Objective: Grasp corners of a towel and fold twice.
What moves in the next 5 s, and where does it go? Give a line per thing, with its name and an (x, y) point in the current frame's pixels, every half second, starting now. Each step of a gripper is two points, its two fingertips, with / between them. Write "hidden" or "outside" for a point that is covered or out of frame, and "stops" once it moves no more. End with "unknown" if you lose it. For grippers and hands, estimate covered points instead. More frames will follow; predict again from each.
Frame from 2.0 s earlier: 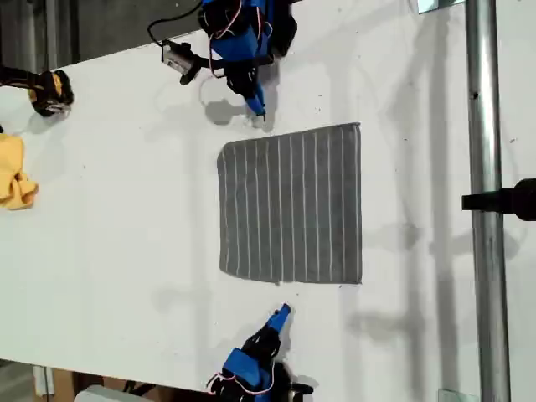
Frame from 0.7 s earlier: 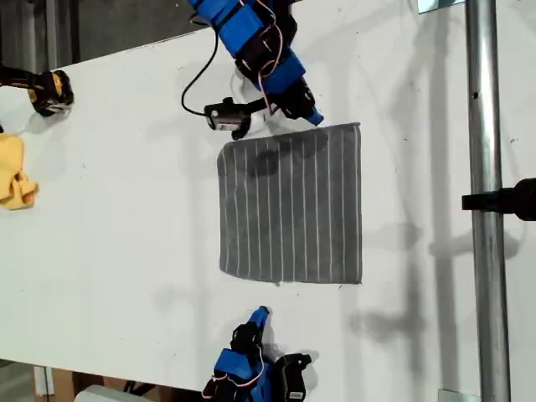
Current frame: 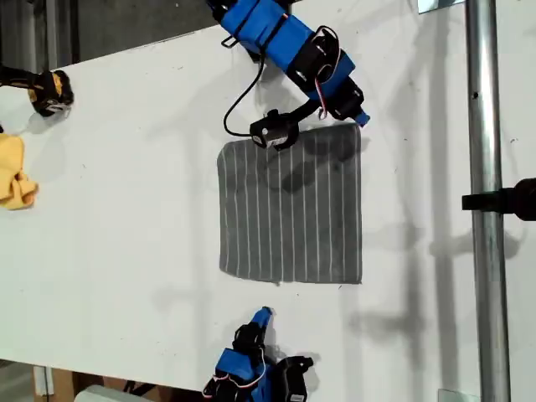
robot's left gripper: (267, 306)/(267, 306) (269, 307)/(270, 307) (270, 307)/(270, 307) (270, 307)/(270, 307) (270, 307)/(270, 307) (268, 314)/(268, 314) (318, 268)/(317, 269) (354, 264)/(339, 274) (355, 268)/(337, 281) (340, 262)/(338, 263) (351, 274)/(349, 275)
robot's right gripper: (358, 115)/(351, 106) (346, 125)/(330, 99) (347, 126)/(334, 103) (348, 132)/(341, 119) (347, 136)/(346, 133) (344, 135)/(344, 134) (343, 136)/(343, 136) (342, 136)/(342, 136) (342, 136)/(342, 136) (342, 136)/(342, 136) (349, 132)/(349, 132)

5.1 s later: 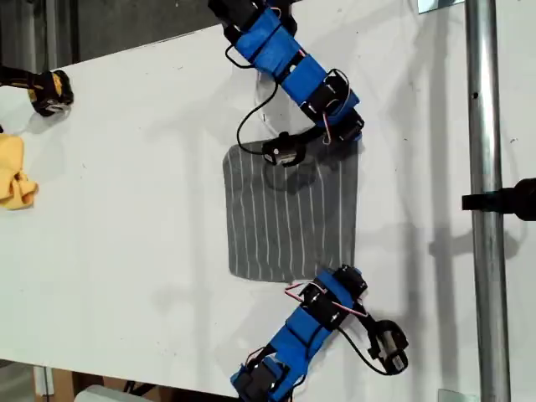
gray striped towel: (292, 209) (289, 213) (271, 214) (264, 214) (268, 214) (268, 212) (269, 210) (269, 210) (269, 212) (270, 218) (265, 184)
robot's left gripper: (358, 278)/(357, 279) (351, 283)/(350, 283) (258, 258)/(257, 259) (267, 273)/(266, 274) (287, 277)/(287, 278) (284, 289)/(274, 307) (273, 310)/(264, 330) (271, 314)/(272, 323) (281, 306)/(282, 314) (284, 311)/(284, 320) (284, 312)/(285, 320)
robot's right gripper: (355, 130)/(355, 130) (341, 131)/(341, 131) (248, 157)/(248, 157) (256, 150)/(256, 150) (280, 149)/(280, 148) (277, 133)/(273, 124) (257, 116)/(251, 91) (257, 103)/(256, 75) (260, 135)/(258, 104) (261, 165)/(259, 153) (254, 119)/(254, 118)

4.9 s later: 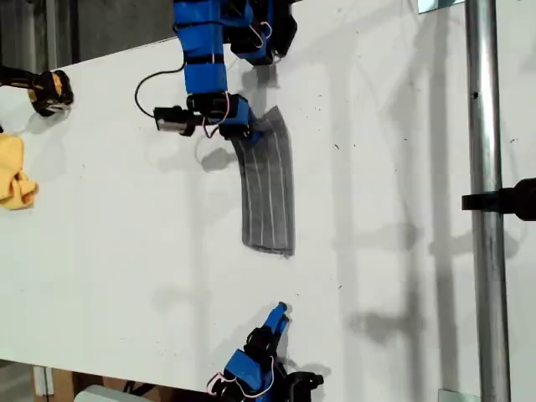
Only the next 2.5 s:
robot's right gripper: (256, 131)/(256, 130) (251, 120)/(251, 120) (258, 184)/(258, 184) (254, 178)/(252, 161) (243, 131)/(243, 128) (256, 109)/(257, 104)

